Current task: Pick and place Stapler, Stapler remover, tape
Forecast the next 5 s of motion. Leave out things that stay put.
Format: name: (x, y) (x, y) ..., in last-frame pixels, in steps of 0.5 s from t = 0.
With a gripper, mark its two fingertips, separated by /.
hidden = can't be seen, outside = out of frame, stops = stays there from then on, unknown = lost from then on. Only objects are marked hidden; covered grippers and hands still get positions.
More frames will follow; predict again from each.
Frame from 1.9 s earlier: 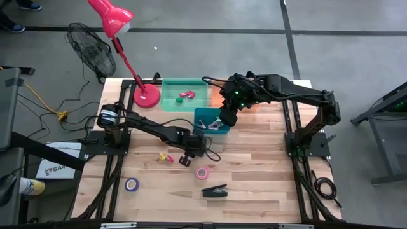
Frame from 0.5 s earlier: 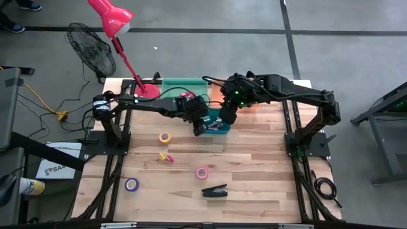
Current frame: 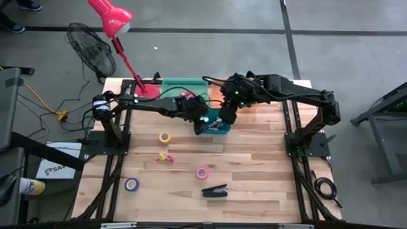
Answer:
yellow tape roll: (165, 137) (165, 137) (165, 137) (165, 137) hidden hidden (176, 125) (182, 108) stops
robot's left gripper: (203, 115)/(206, 123) (196, 115)/(199, 124) (175, 118)/(179, 126) (160, 126)/(165, 133) (159, 130)/(164, 137) (159, 134)/(160, 135) (174, 121)/(175, 122) (181, 101)/(181, 103) stops
robot's right gripper: (221, 105)/(223, 101) (221, 105)/(223, 101) (221, 105)/(224, 101) (221, 105)/(223, 101) (221, 104)/(223, 100) (221, 104)/(223, 100) (218, 104)/(220, 100) (198, 107)/(199, 102) (184, 113)/(185, 108) (183, 118)/(183, 113) (182, 120)/(182, 115)

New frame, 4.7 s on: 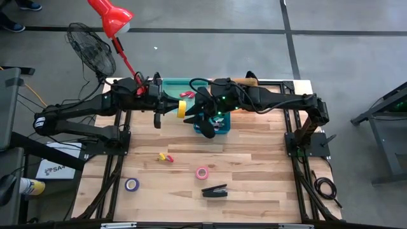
yellow tape roll: (182, 109) (182, 108) (181, 106) (190, 103) (205, 94) hidden hidden (233, 102) stops
robot's left gripper: (182, 101)/(182, 102) (183, 99)/(183, 101) (183, 100)/(183, 101) (183, 97)/(183, 105) (179, 96)/(181, 106) (178, 95)/(180, 104) (176, 98)/(179, 107) (174, 100)/(178, 108) (172, 103)/(175, 111) (172, 104)/(175, 112) (171, 108)/(174, 116)
robot's right gripper: (184, 123)/(184, 118) (179, 118)/(179, 113) (179, 115)/(179, 115) (182, 114)/(183, 113) (202, 101)/(202, 101) (223, 88)/(223, 88) (228, 99)/(228, 98) (229, 105)/(230, 105) (232, 106)/(233, 105) (232, 107)/(234, 105) (230, 103)/(235, 100)

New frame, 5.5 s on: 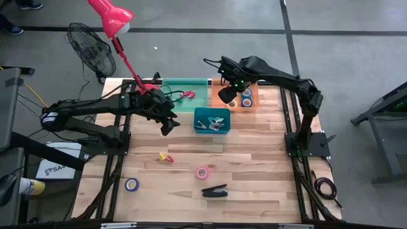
pink tape roll: (202, 173) (202, 173) (202, 173) (202, 173) (202, 173) (202, 173) (201, 173) (201, 164) (201, 132) (195, 99) (192, 98)
robot's left gripper: (177, 117)/(180, 124) (183, 131)/(185, 139) (192, 144)/(194, 153) (198, 153)/(199, 162) (201, 160)/(200, 169) (201, 160)/(201, 170) (201, 163)/(200, 172) (200, 165)/(200, 166) (202, 127)/(203, 128) (192, 93)/(193, 94) (192, 91)/(192, 92)
robot's right gripper: (231, 95)/(236, 91) (232, 94)/(237, 90) (234, 99)/(240, 93) (243, 97)/(249, 92) (244, 98)/(250, 92) (244, 98)/(249, 93) (244, 98)/(250, 93) (243, 99)/(249, 94) (233, 100)/(238, 94) (206, 105)/(209, 98) (190, 112)/(191, 104)

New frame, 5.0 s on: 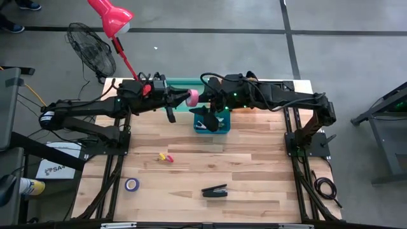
pink tape roll: (192, 98) (193, 99) (193, 99) (197, 99) (214, 89) hidden hidden (235, 93) stops
robot's left gripper: (192, 91)/(192, 92) (192, 94)/(193, 95) (193, 96)/(193, 97) (193, 94)/(194, 101) (183, 88)/(185, 95) (181, 92)/(184, 99) (179, 98)/(182, 104) (178, 99)/(181, 104) (178, 99)/(180, 105) (162, 114)/(165, 118) (156, 130)/(159, 134)
robot's right gripper: (190, 112)/(191, 104) (188, 109)/(189, 103) (189, 108)/(189, 106) (192, 106)/(192, 106) (210, 99)/(210, 99) (219, 90)/(219, 89) (229, 94)/(229, 94) (233, 95)/(234, 95) (232, 96)/(235, 94) (230, 88)/(234, 85) (226, 83)/(230, 80)

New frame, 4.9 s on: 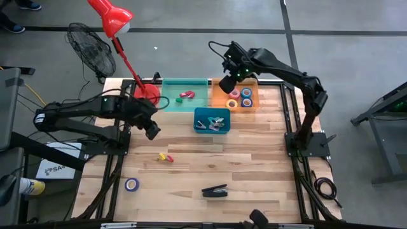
purple tape roll: (132, 184) (132, 184) (132, 184) hidden hidden hidden hidden (163, 128) (173, 123) (187, 117) (192, 112)
robot's left gripper: (157, 127)/(160, 130) (150, 150)/(154, 153) (140, 172)/(146, 175) (135, 186)/(141, 187) (133, 186)/(139, 188) (143, 187)/(144, 187) (164, 155)/(164, 156) (158, 138)/(159, 139) (175, 128)/(175, 130) (190, 124)/(189, 125) (192, 121)/(191, 125)
robot's right gripper: (226, 83)/(229, 80) (227, 85)/(230, 81) (227, 90)/(230, 86) (227, 91)/(230, 86) (226, 91)/(230, 86) (226, 91)/(229, 86) (216, 100)/(217, 94) (196, 109)/(195, 102) (189, 114)/(188, 106) (186, 115)/(185, 108) (188, 110)/(188, 110)

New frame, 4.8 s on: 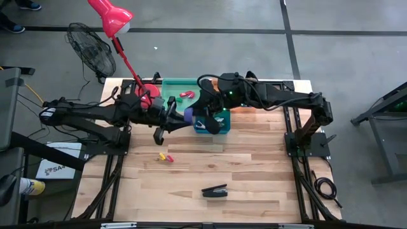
purple tape roll: (189, 116) (196, 106) (213, 85) hidden hidden hidden (222, 96) stops
robot's left gripper: (191, 124)/(190, 125) (192, 115)/(192, 124) (182, 108)/(186, 118) (181, 110)/(185, 119) (176, 114)/(182, 122) (171, 118)/(178, 126) (169, 122)/(175, 130) (165, 124)/(170, 133) (166, 126)/(169, 136) (166, 128)/(169, 139) (165, 129)/(168, 140)
robot's right gripper: (187, 111)/(187, 109) (192, 105)/(192, 104) (214, 84)/(214, 83) (220, 86)/(220, 86) (223, 92)/(223, 92) (224, 95)/(226, 93) (227, 95)/(231, 92) (225, 102)/(227, 97) (223, 132)/(224, 126) (219, 164)/(221, 153) (218, 190)/(217, 176)

